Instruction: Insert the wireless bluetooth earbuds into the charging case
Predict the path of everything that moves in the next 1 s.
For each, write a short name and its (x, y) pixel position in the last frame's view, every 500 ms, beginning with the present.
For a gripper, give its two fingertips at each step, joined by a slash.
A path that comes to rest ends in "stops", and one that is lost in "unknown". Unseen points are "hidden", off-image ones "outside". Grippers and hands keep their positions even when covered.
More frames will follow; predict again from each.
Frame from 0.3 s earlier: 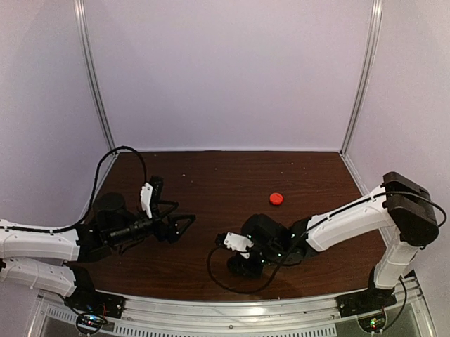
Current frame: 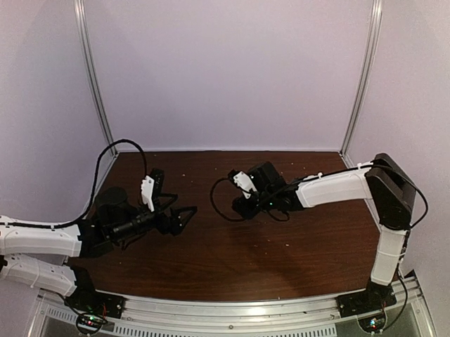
black round charging case: (239, 206) (250, 206) (250, 206)
robot's left gripper: (176, 196)/(196, 208) (173, 192)/(194, 201) (154, 170)/(176, 168)
robot's right gripper: (234, 209)/(244, 201) (244, 211)/(255, 203) (248, 175)/(271, 165)

